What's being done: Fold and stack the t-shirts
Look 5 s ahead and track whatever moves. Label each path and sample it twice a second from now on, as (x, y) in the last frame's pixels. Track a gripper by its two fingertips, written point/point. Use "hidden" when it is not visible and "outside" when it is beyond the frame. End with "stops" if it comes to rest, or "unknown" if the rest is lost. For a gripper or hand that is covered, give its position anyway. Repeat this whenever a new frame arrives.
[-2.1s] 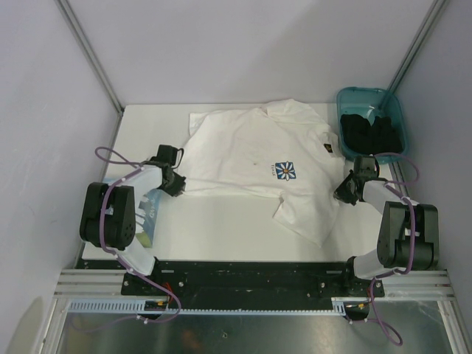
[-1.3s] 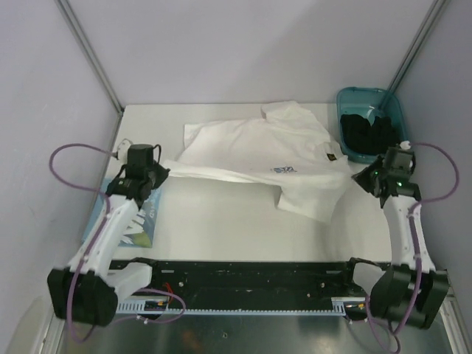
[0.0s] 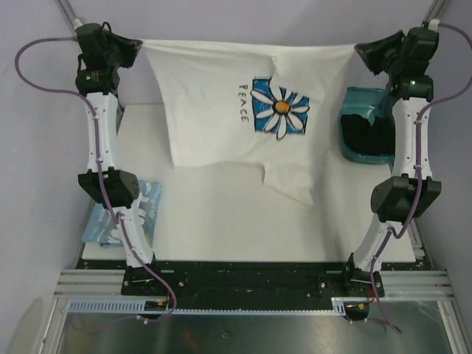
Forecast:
white t-shirt with daisy print: (249, 109) (269, 84) (258, 160) (256, 163) (254, 165) (254, 165) (254, 165) (254, 166) (254, 168) (254, 170) (254, 172)
robot's left gripper: (138, 41)/(138, 41) (120, 65)/(120, 65) (162, 189)/(162, 189) (160, 196)/(160, 196) (161, 197)/(161, 197) (161, 197)/(161, 197) (161, 197)/(161, 197) (161, 197)/(161, 197) (162, 202)/(162, 202) (160, 218)/(160, 218) (162, 224)/(162, 224)
robot's right gripper: (360, 46)/(360, 46) (376, 72)/(376, 72) (340, 181)/(340, 181) (346, 188)/(356, 198) (333, 213)/(340, 219) (328, 226)/(334, 233) (325, 227)/(332, 234) (324, 223)/(328, 227) (328, 228)/(328, 228) (331, 231)/(331, 231) (335, 217)/(335, 217)

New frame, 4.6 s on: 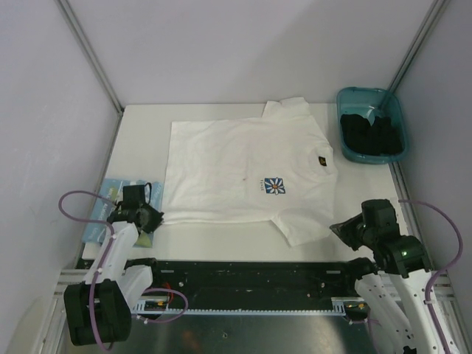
white t-shirt with daisy print: (254, 171) (254, 172) (254, 172) (254, 168) (253, 163) (251, 156) stops
robot's left gripper: (161, 222)/(161, 222) (161, 225)/(164, 222) (162, 228)/(165, 224) (162, 228)/(162, 228) (163, 195)/(163, 195) (169, 177)/(169, 177) (168, 174)/(168, 174) (169, 173)/(169, 173) (162, 177)/(172, 169) (170, 171)/(173, 168) (178, 189)/(178, 189)
robot's right gripper: (333, 228)/(333, 228) (334, 216)/(334, 216) (335, 215)/(335, 215) (334, 212)/(334, 212) (327, 177)/(327, 177) (323, 158)/(323, 158) (327, 153)/(327, 153) (326, 154)/(326, 154) (317, 143)/(328, 149) (322, 159)/(326, 161) (318, 179)/(318, 180)

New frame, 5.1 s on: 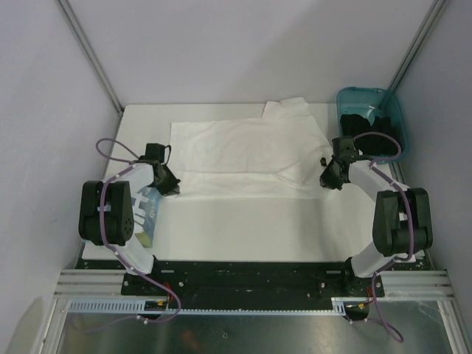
robot's right gripper: (323, 185)/(323, 185) (327, 189)/(332, 194) (309, 181)/(314, 183) (295, 189)/(302, 192) (294, 179)/(300, 182) (295, 183)/(301, 185) (297, 183)/(297, 183) (290, 164)/(290, 164) (270, 148)/(278, 149) (287, 147)/(299, 149) (330, 183)/(343, 190)

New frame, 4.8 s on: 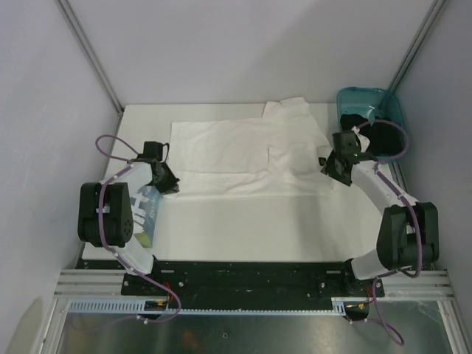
robot's left gripper: (177, 190)/(177, 190) (177, 192)/(178, 192) (177, 192)/(177, 192) (177, 192)/(178, 192) (178, 192)/(178, 192) (171, 186)/(173, 185) (161, 202)/(164, 198) (163, 204)/(167, 199) (168, 201)/(173, 195) (163, 199)/(167, 195) (164, 198)/(166, 196)
robot's right gripper: (327, 173)/(340, 179) (326, 188)/(338, 195) (325, 185)/(333, 189) (333, 190)/(333, 190) (336, 199)/(337, 200) (335, 184)/(341, 188) (331, 193)/(334, 196) (336, 192)/(342, 197) (337, 194)/(343, 200) (336, 198)/(343, 204) (334, 199)/(341, 204)

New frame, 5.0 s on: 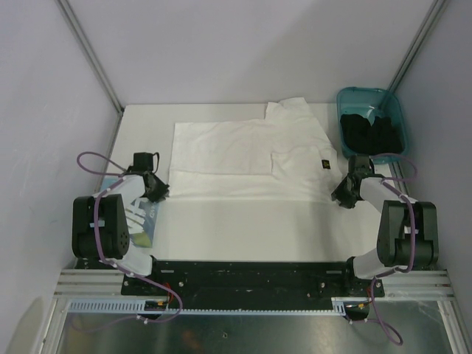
white t-shirt with daisy print: (254, 156) (254, 160) (254, 172) (254, 184) stops
robot's left gripper: (164, 197)/(166, 196) (165, 196)/(165, 196) (160, 214)/(160, 214) (156, 230)/(159, 226) (153, 170)/(165, 162) (174, 145)/(179, 142) (171, 148)/(176, 145) (173, 148)/(175, 147) (176, 146)/(176, 146) stops
robot's right gripper: (334, 199)/(340, 204) (337, 201)/(337, 201) (342, 220)/(342, 220) (340, 231)/(345, 240) (320, 176)/(333, 187) (303, 137)/(314, 143) (306, 134)/(317, 140) (307, 135)/(317, 141) (308, 131)/(319, 136) (308, 128)/(317, 131) (304, 130)/(306, 131)

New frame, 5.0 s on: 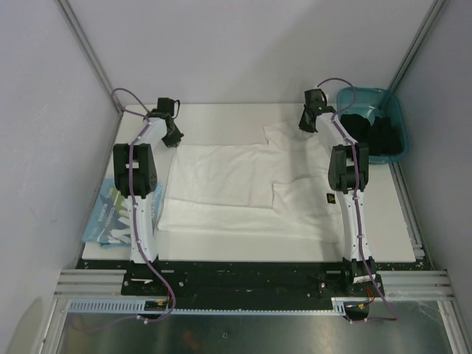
white t-shirt with daisy print: (254, 187) (254, 186) (256, 183) (255, 185) (254, 191) (254, 195) (254, 197) stops
robot's left gripper: (177, 146)/(177, 146) (177, 145)/(177, 145) (176, 143)/(176, 143) (173, 144)/(173, 144) (173, 153)/(173, 153) (171, 166)/(171, 166) (166, 166)/(166, 166) (167, 172)/(167, 172) (165, 173)/(165, 173) (165, 183)/(165, 183) (164, 185)/(164, 185)
robot's right gripper: (304, 130)/(306, 131) (308, 129)/(308, 129) (316, 114)/(316, 114) (319, 130)/(319, 130) (325, 150)/(325, 150) (323, 179)/(323, 179) (329, 173)/(329, 173) (330, 184)/(330, 184) (332, 187)/(332, 187) (329, 197)/(329, 197) (329, 197)/(329, 197)

